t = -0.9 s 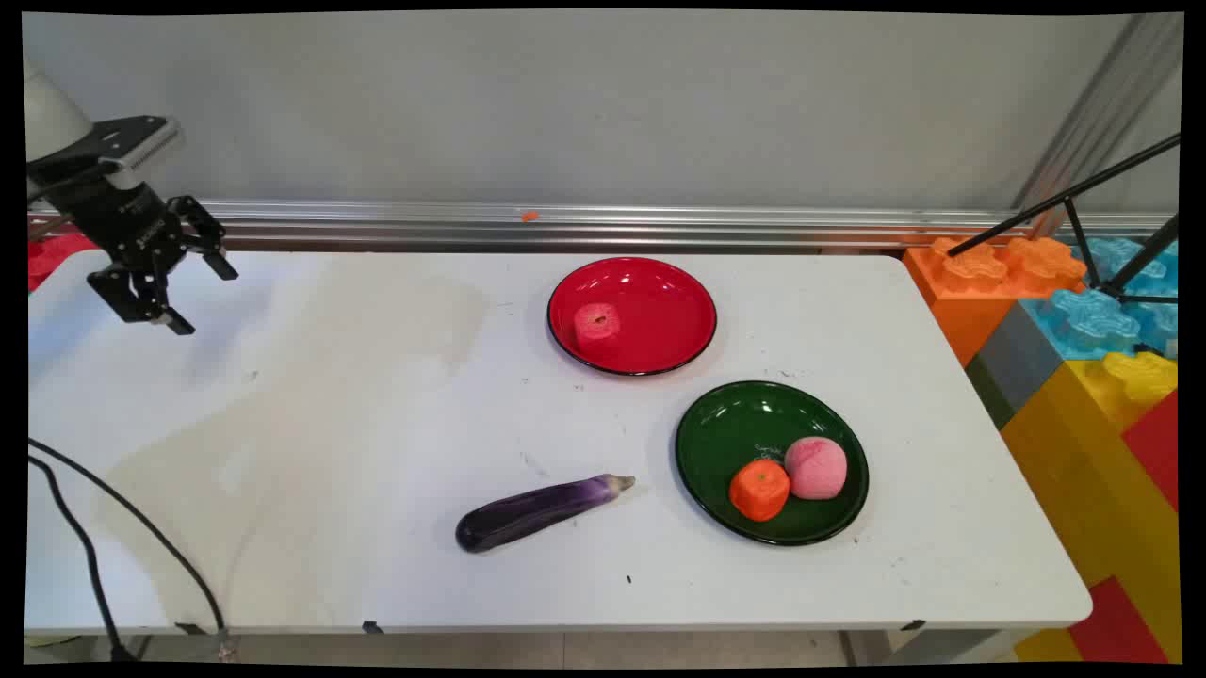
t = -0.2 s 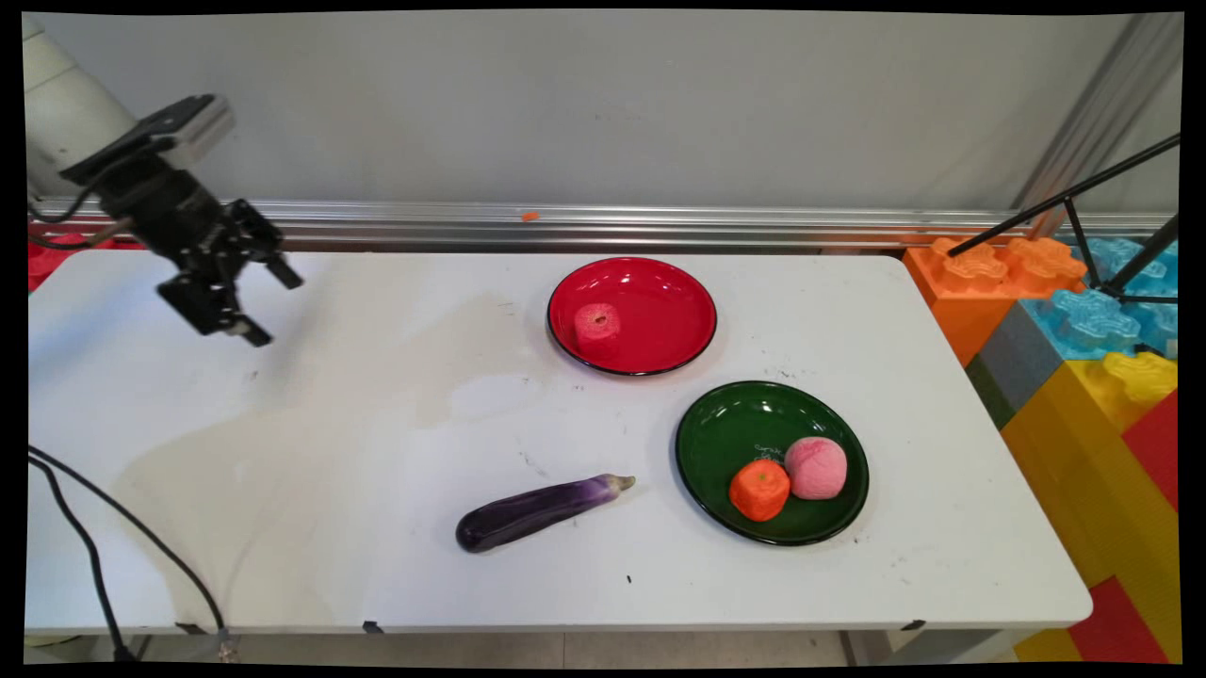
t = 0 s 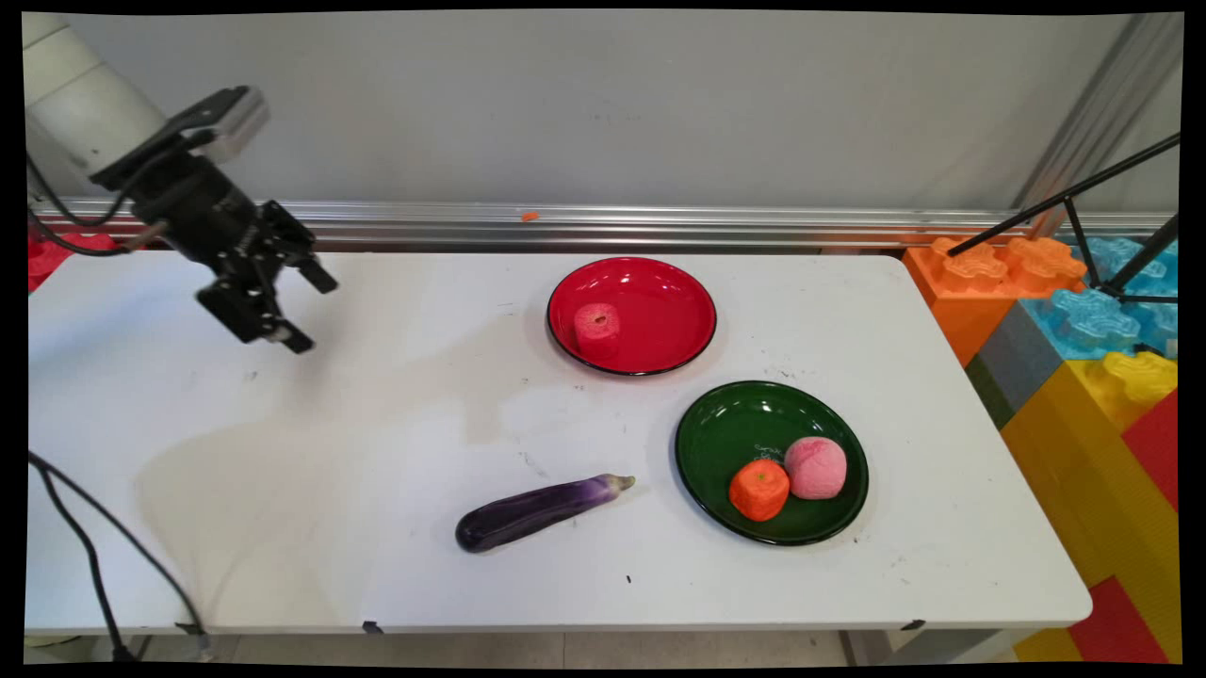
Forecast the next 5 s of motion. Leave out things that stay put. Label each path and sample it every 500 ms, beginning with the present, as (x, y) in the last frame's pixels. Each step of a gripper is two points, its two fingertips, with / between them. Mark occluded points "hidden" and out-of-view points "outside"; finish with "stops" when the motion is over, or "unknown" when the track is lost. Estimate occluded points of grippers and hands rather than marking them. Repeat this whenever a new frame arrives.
black robot gripper: (305, 348)/(332, 288) (400, 385)/(406, 321) (494, 426)/(481, 357) (593, 463)/(564, 390) (670, 479)/(638, 408) (710, 494)/(685, 425) (734, 513)/(716, 443) (755, 523)/(740, 455) (767, 525)/(754, 458) (774, 526)/(761, 458) (777, 527)/(765, 461)

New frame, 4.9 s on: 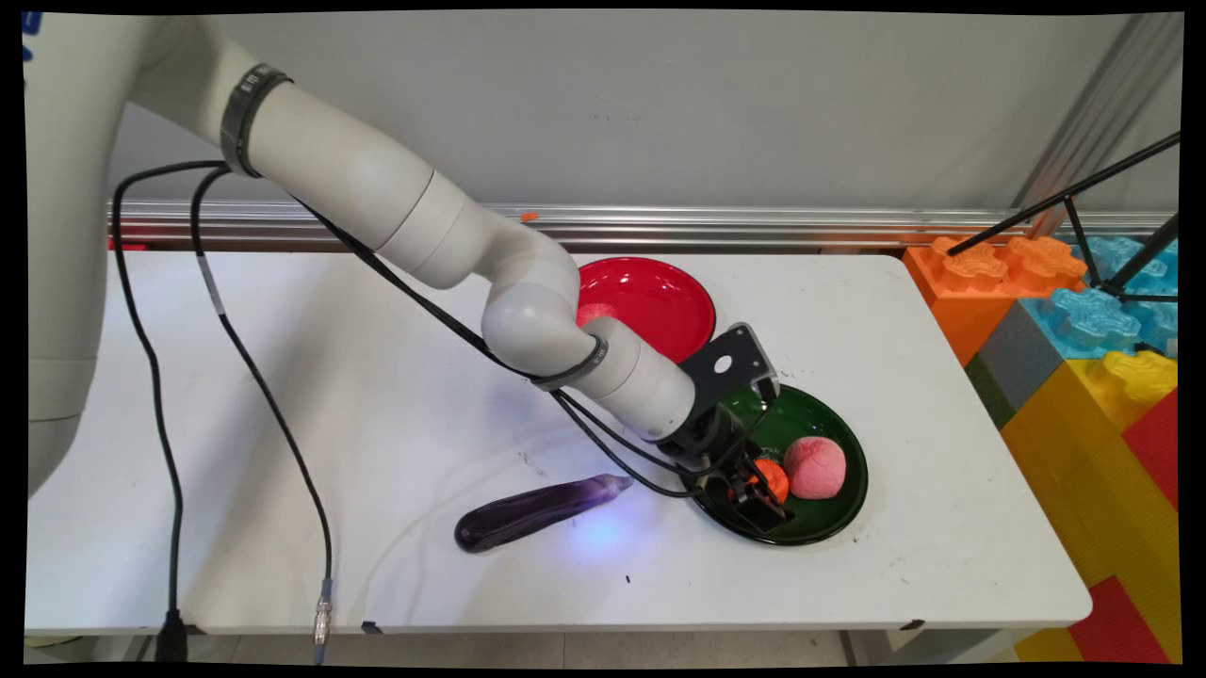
orange fruit: (757, 490) (759, 491) (764, 489) (768, 473) (764, 434) (752, 400) (704, 388) (656, 375) (628, 383) (619, 408) (613, 422)
black robot gripper: (778, 527)/(765, 460) (773, 523)/(762, 469) (775, 519)/(766, 470) (779, 502)/(769, 453) (777, 462)/(764, 412) (765, 426)/(750, 376) (716, 411)/(705, 363) (667, 395)/(660, 351) (639, 401)/(635, 358) (629, 427)/(626, 383) (623, 440)/(621, 397)

